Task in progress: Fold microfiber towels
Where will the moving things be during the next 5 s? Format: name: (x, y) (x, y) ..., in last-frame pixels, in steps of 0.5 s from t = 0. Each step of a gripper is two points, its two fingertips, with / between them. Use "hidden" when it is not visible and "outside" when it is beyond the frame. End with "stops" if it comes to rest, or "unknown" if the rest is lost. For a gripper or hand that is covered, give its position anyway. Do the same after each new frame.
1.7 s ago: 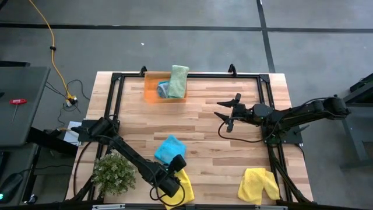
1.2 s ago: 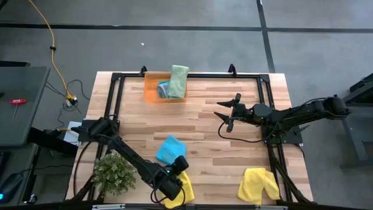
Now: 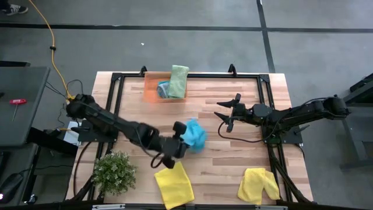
blue microfiber towel: (193, 135) (194, 135) (190, 142) (186, 141) (186, 141) (186, 141) (186, 141) (186, 141) (185, 138) (183, 135) (183, 130)
robot's left gripper: (190, 145)/(190, 145) (192, 128)/(192, 128) (193, 127)/(193, 127) (177, 116)/(177, 116) (175, 119)/(175, 119) (175, 119)/(175, 119) (175, 119)/(175, 119) (175, 119)/(175, 119) (175, 119)/(175, 119) (170, 116)/(170, 116) (167, 111)/(167, 111)
robot's right gripper: (214, 112)/(217, 104) (214, 111)/(217, 103) (214, 115)/(215, 106) (213, 129)/(213, 120) (202, 152)/(200, 143) (194, 154)/(193, 146) (194, 156)/(193, 148) (194, 153)/(193, 148) (194, 152)/(194, 150) (197, 148)/(197, 148) (216, 129)/(216, 129)

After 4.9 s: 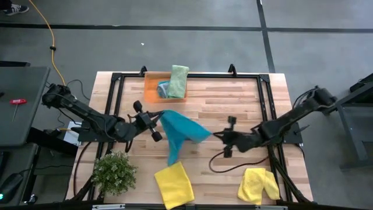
blue microfiber towel: (182, 132) (189, 124) (197, 130) (202, 135) (200, 141) (200, 142) (199, 141) (202, 147) (204, 151) stops
robot's left gripper: (165, 111)/(165, 111) (170, 103)/(170, 103) (172, 123)/(172, 123) (172, 119)/(172, 119) (176, 121)/(176, 121) (175, 127)/(175, 127) (177, 115)/(177, 115) stops
robot's right gripper: (213, 134)/(213, 134) (232, 112)/(232, 112) (234, 129)/(234, 129) (247, 103)/(247, 103) (241, 122)/(241, 122) (233, 141)/(233, 141) (227, 149)/(227, 149) (227, 165)/(227, 165) (231, 179)/(231, 179) (218, 154)/(218, 154) (217, 148)/(216, 141)

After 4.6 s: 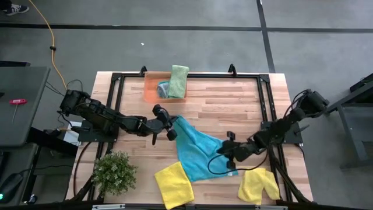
blue microfiber towel: (204, 152) (204, 152) (203, 152) (203, 152) (203, 151) (204, 146) (206, 143) (209, 140) (210, 138) stops
robot's left gripper: (178, 117)/(178, 117) (179, 117)/(179, 117) (179, 117)/(179, 117) (179, 117)/(179, 117) (179, 117)/(179, 117) (182, 114)/(182, 114) (184, 112)/(184, 112) (191, 110)/(191, 111) (190, 105)/(191, 107) (188, 103)/(190, 107) (186, 143)/(185, 148)
robot's right gripper: (217, 153)/(217, 152) (216, 147)/(216, 141) (214, 147)/(214, 141) (213, 145)/(213, 139) (212, 140)/(212, 139) (224, 120)/(224, 120) (229, 111)/(229, 111) (231, 106)/(231, 106) (233, 104)/(233, 104) (235, 107)/(238, 102) (224, 127)/(226, 119)

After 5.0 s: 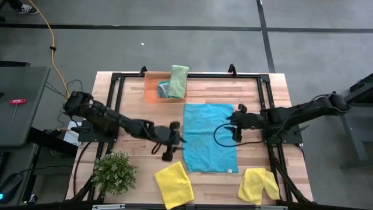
robot's left gripper: (186, 143)/(185, 148) (188, 161)/(186, 166) (188, 159)/(185, 164) (187, 160)/(184, 165) (187, 159)/(184, 164) (188, 167)/(185, 171) (189, 164)/(186, 169) (187, 166)/(184, 170) (188, 167)/(185, 171) stops
robot's right gripper: (224, 127)/(226, 119) (218, 132)/(219, 123) stops

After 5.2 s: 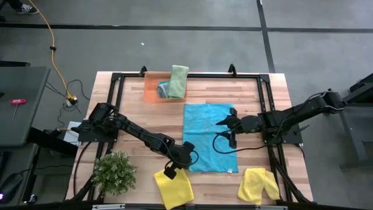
robot's left gripper: (188, 168)/(188, 168) (192, 163)/(192, 163) (193, 162)/(193, 162) (192, 162)/(192, 162) (190, 159)/(190, 159) (188, 159)/(188, 159) (188, 159)/(188, 159) (188, 159)/(188, 159) (188, 159)/(188, 159) (187, 158)/(187, 158) (191, 139)/(191, 139)
robot's right gripper: (215, 133)/(216, 125) (215, 139)/(215, 130) (214, 138)/(214, 129) (214, 138)/(214, 129) (215, 137)/(214, 129) (231, 164)/(230, 157) (234, 176)/(233, 168) (233, 175)/(233, 167) (235, 172)/(235, 171) (235, 166)/(235, 166) (234, 142)/(234, 142)

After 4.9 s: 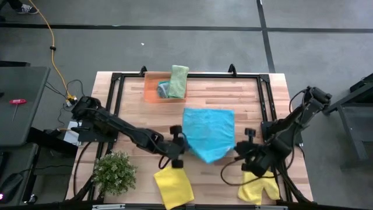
blue microfiber towel: (209, 134) (208, 128) (208, 125) stops
robot's left gripper: (190, 147)/(190, 147) (191, 120)/(191, 120) (188, 113)/(188, 113) (187, 111)/(187, 111) (185, 106)/(186, 107) (184, 103)/(187, 108) (189, 139)/(187, 146) (185, 135)/(184, 142) (184, 136)/(183, 142) (184, 139)/(184, 140) (184, 139)/(184, 139)
robot's right gripper: (234, 148)/(234, 148) (235, 122)/(235, 122) (235, 114)/(235, 114) (233, 113)/(233, 113) (234, 110)/(234, 110) (232, 110)/(236, 105) (231, 124)/(234, 117) (227, 129)/(230, 122) (229, 133)/(231, 125) (233, 143)/(233, 136) (232, 145)/(231, 140)

